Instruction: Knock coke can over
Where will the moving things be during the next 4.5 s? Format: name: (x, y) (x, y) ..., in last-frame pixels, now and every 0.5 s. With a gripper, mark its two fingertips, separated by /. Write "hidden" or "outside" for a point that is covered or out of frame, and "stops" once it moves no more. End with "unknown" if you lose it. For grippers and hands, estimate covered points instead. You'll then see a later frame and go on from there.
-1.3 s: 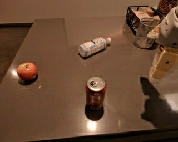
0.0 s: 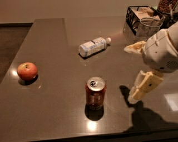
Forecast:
red coke can: (95, 93) (95, 93) (95, 93) (95, 93) (95, 93) (96, 93) (99, 87) (104, 81) (107, 79) (109, 77)
robot gripper: (125, 49)/(131, 102) (112, 56)/(116, 109) (104, 61)/(106, 114) (97, 65)/(98, 117) (93, 70)/(93, 112) (90, 76)/(88, 103) (91, 73)/(90, 94) (95, 68)/(94, 87) (98, 68)/(97, 86) (100, 68)/(100, 85)

